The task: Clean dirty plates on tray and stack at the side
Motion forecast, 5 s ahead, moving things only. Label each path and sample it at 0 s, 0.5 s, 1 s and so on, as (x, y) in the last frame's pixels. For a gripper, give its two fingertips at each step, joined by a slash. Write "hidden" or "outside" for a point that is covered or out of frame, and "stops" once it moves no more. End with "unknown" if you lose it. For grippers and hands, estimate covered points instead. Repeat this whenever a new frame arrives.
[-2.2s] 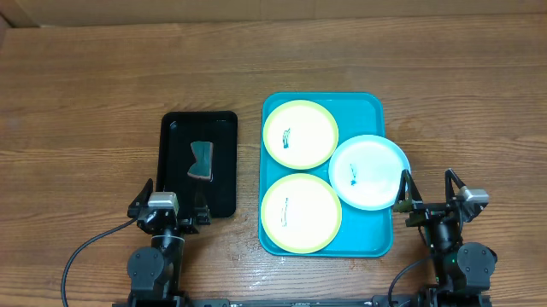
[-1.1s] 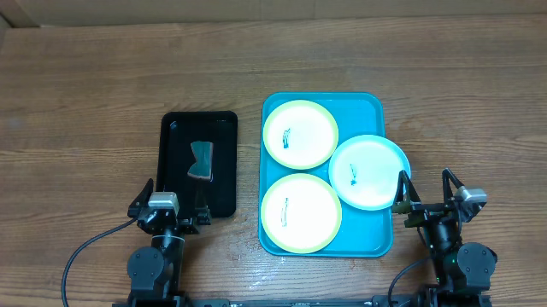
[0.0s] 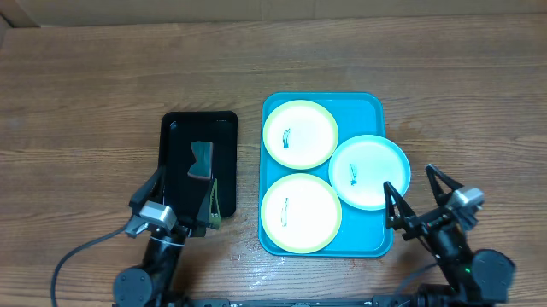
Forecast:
green sponge: (201, 160) (201, 160) (201, 160) (201, 160) (201, 160) (201, 163) (202, 162) (205, 154) (209, 144) (239, 154) (282, 185)
robot's left gripper: (165, 165)/(212, 177) (171, 141)/(219, 153) (193, 154)/(234, 155) (169, 166)/(214, 161) (173, 167)/(202, 160) (201, 157)/(210, 155) (205, 156)/(205, 156) (208, 159)/(208, 159) (207, 132)/(207, 132) (247, 139)/(248, 139) (289, 186)/(289, 186)
robot's right gripper: (387, 182)/(427, 166) (400, 159)/(440, 157) (365, 179)/(397, 182) (325, 208)/(353, 210) (327, 212)/(354, 215) (326, 213)/(356, 216) (326, 213)/(357, 216) (325, 211)/(359, 214) (322, 207)/(352, 213) (334, 205)/(337, 206) (337, 202)/(341, 203)

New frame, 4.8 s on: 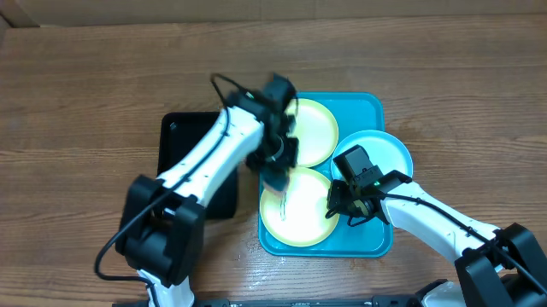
green sponge: (275, 176) (291, 200) (282, 195) (278, 192) (277, 190) (284, 188) (293, 201) (283, 193) (303, 192) (283, 202) (236, 170)
yellow plate: (299, 206) (301, 206) (301, 201) (301, 198) (302, 196) (302, 195) stops
yellow plate: (301, 133) (301, 132) (302, 128) (303, 125) (305, 124) (306, 124) (306, 123) (307, 122) stops
robot's left gripper: (283, 168)/(283, 168) (295, 194)/(295, 194) (280, 196)/(280, 196) (305, 186)/(305, 186) (282, 184)/(282, 184) (284, 181)/(284, 181) (294, 204)/(295, 204) (267, 183)/(267, 183) (316, 187)/(316, 187) (288, 199)/(288, 199) (233, 157)/(233, 157)

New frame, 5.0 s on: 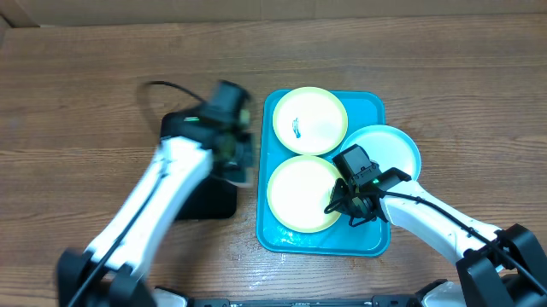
green sponge: (237, 170) (220, 175) (206, 180) (206, 180) (206, 180) hidden hidden (206, 180) stops
yellow plate: (306, 194) (306, 197) (297, 197) (251, 179) (206, 161) (205, 158) (212, 158) (213, 159) (290, 117) (463, 116) (451, 144)
robot's left gripper: (240, 160)/(241, 160) (200, 172)/(204, 171) (174, 158)/(207, 146) (143, 135)/(187, 121) (135, 145)/(185, 131) stops
robot's right gripper: (345, 205)/(345, 205) (345, 204)/(345, 205) (339, 193)/(339, 193) (285, 135)/(285, 135) (246, 146)/(246, 145) (248, 151)/(248, 151) (247, 153)/(247, 153) (252, 150)/(252, 150) (342, 103)/(342, 103) (501, 162)/(501, 162) (482, 173)/(483, 174)

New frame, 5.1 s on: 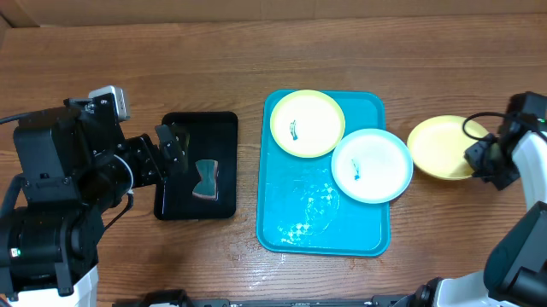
teal tray: (323, 172) (323, 172) (323, 172) (323, 172) (317, 170) (306, 166) (298, 164) stops
yellow plate: (450, 148) (435, 149) stops
yellow plate: (308, 124) (306, 124) (306, 124) (306, 124) (302, 121) (296, 115) (288, 113) stops
light blue plate: (372, 166) (365, 174) (364, 174) (364, 174) (357, 173) (345, 170) (337, 168) stops
robot's right gripper: (478, 172)/(479, 172) (459, 173)/(464, 177) (429, 137)/(439, 144) (381, 116)/(396, 119) (381, 122)/(385, 123) (376, 122)/(377, 122) (365, 119)/(365, 119) (337, 120)/(341, 119) (362, 138)/(370, 138) (346, 228)/(357, 229) (351, 225)/(356, 227)

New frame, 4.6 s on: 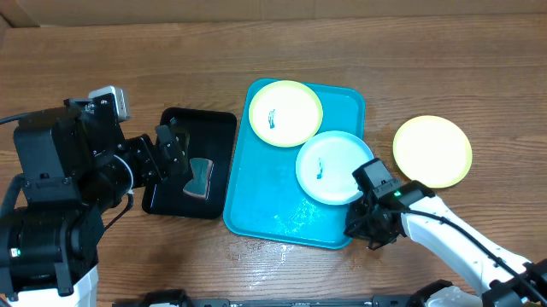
teal tray: (297, 164) (297, 164) (302, 157) (305, 154) stops
yellow plate: (285, 113) (285, 113) (292, 107) (295, 104) stops
light blue plate: (335, 168) (335, 168) (341, 162) (344, 159) (344, 158) (344, 158) (344, 158) (344, 158) (339, 158) (331, 159) (302, 184)
robot's left gripper: (136, 146)/(185, 132) (136, 146)/(185, 132) (136, 146)/(185, 132) (136, 146)/(185, 132) (136, 146)/(185, 132) (136, 146)/(185, 132) (136, 146)/(185, 132) (136, 146)/(185, 132) (135, 145)/(185, 132) (137, 147)/(187, 135) (149, 156)/(195, 142)
robot's right gripper: (348, 231)/(360, 233) (353, 225)/(355, 226) (358, 218)/(359, 218) (360, 221)/(367, 222) (313, 208)/(326, 210) (312, 206)/(335, 211) (317, 169)/(338, 169) (376, 133)/(408, 142) (367, 161)/(386, 168) (363, 171)/(366, 172) (333, 187)/(345, 189)

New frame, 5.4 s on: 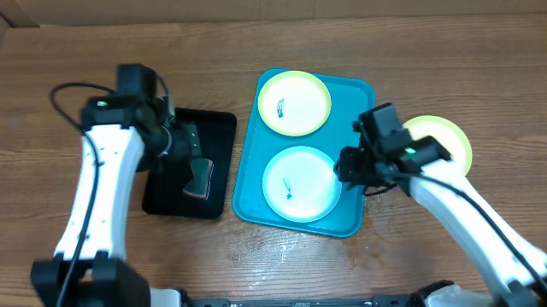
green sponge: (198, 178) (198, 180) (197, 172) (212, 152) (260, 155) (290, 169) (286, 165) (301, 171) (282, 178) (227, 166) (191, 178)
light blue plate: (302, 184) (302, 184) (302, 184) (302, 181) (301, 173) stops
robot's left gripper: (161, 161)/(197, 151) (201, 178)/(202, 178) (200, 177)/(200, 177) (211, 140)/(211, 140) (271, 144)/(271, 144) (301, 168)/(301, 168) (279, 156)/(279, 156) (316, 174)/(316, 174) (285, 180)/(285, 180) (221, 158)/(221, 158) (184, 175)/(194, 171)
robot's right gripper: (336, 169)/(351, 172) (343, 177)/(361, 180) (348, 170)/(369, 177) (334, 172)/(351, 175) (338, 178)/(338, 178) (337, 181)/(337, 181) stops

